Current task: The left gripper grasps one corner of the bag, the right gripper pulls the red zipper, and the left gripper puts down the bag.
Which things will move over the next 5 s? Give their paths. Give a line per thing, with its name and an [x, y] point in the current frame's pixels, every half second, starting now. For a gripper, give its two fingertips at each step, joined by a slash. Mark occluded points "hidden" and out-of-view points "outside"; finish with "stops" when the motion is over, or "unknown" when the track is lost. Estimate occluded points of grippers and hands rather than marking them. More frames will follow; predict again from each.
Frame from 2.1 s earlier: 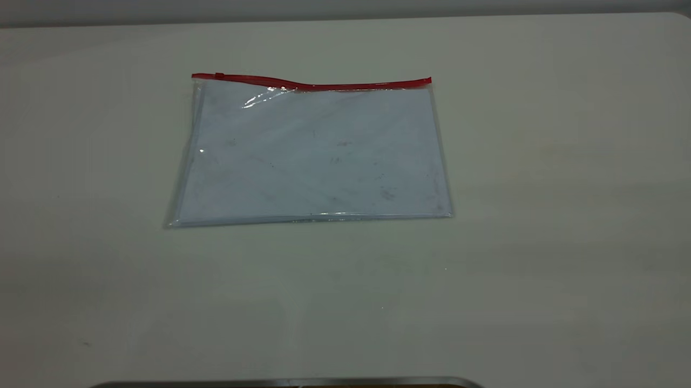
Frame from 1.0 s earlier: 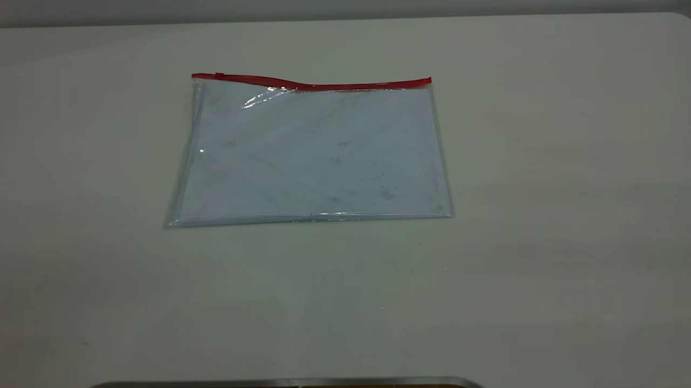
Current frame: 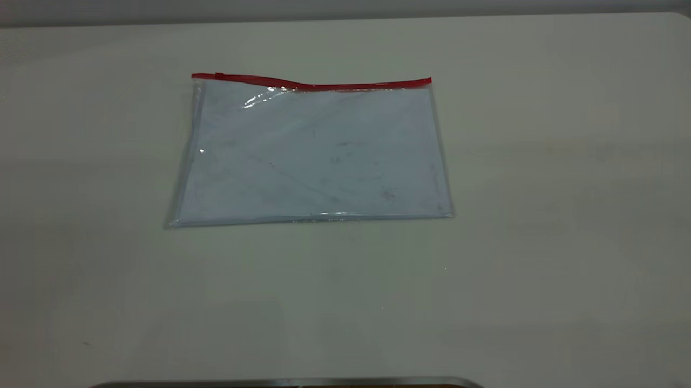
clear plastic bag with red zipper: [313, 151] [313, 151] [313, 151] [313, 151] [313, 151] [313, 151] [314, 140] [316, 128] [325, 129] [333, 139] [338, 142]
robot's left gripper: outside outside [72, 27]/[108, 17] [162, 70]/[187, 62] [193, 93]/[215, 84] [204, 105]/[226, 98] [230, 96]/[240, 92] [245, 59]/[246, 59] [263, 52]/[263, 54] [273, 56]/[273, 58] [283, 57]/[283, 59]
robot's right gripper: outside outside outside outside outside outside outside outside outside [276, 6]/[297, 6] [268, 26]/[289, 27]

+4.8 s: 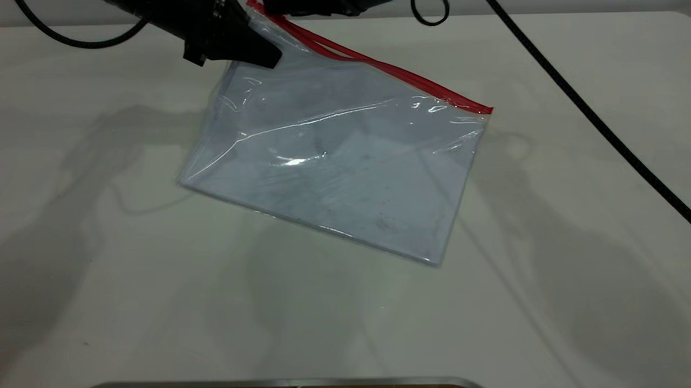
clear plastic bag with red zipper: [337, 142] [339, 142] [340, 142] [331, 137] [308, 123] [285, 110] [265, 97] [250, 85] [237, 70] [228, 52] [249, 44]
robot's left gripper: [282, 58]/[282, 60] [283, 57]/[283, 59] [284, 55]/[284, 58] [273, 27]/[273, 29] outside outside outside outside outside outside outside
robot's right gripper: [266, 7]/[288, 8] [268, 23]/[283, 24] [274, 23]/[276, 23] [276, 5]/[278, 5] outside outside outside [301, 6]/[303, 6] [314, 29]/[316, 29] [380, 112]/[382, 111] [388, 89]/[396, 84]

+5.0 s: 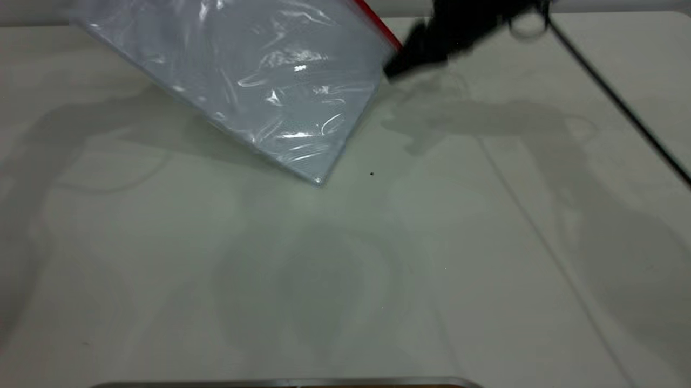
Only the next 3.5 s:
clear plastic bag with red zipper: [250, 43] [315, 133] [316, 145] stops
robot's left gripper: outside [266, 25]/[276, 12] outside outside outside outside outside outside
robot's right gripper: [385, 74]/[395, 68] outside outside outside outside outside outside outside

